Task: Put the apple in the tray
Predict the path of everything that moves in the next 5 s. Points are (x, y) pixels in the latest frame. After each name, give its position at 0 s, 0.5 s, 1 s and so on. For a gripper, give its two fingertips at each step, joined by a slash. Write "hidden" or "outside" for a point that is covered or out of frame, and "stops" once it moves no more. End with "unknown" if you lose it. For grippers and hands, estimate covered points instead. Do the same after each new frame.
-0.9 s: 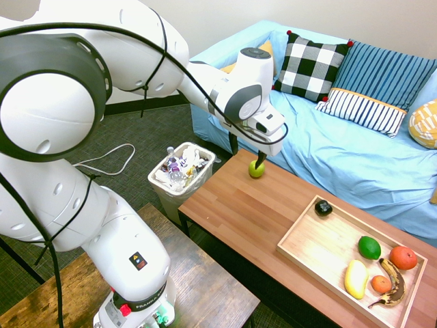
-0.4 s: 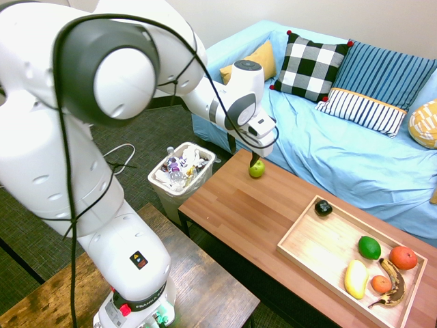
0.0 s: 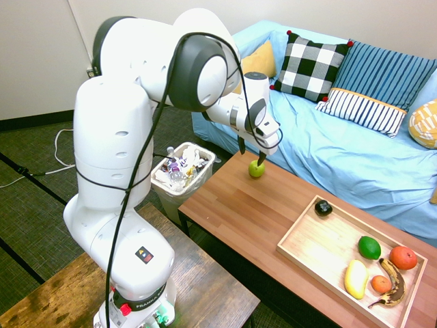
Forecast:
green apple: (256, 169) (256, 169) (256, 169) (256, 169) (263, 168) (290, 168) (318, 191) (333, 227) (332, 241) stops
gripper: (260, 162)/(246, 151) (267, 162)/(253, 153) (266, 169)/(253, 159) (265, 173)/(252, 163) (264, 168)/(254, 160) (292, 166)/(281, 156) (325, 202)/(314, 188) (337, 236)/(328, 219) (335, 249)/(327, 232) (335, 250)/(326, 233) (343, 249)/(332, 228)

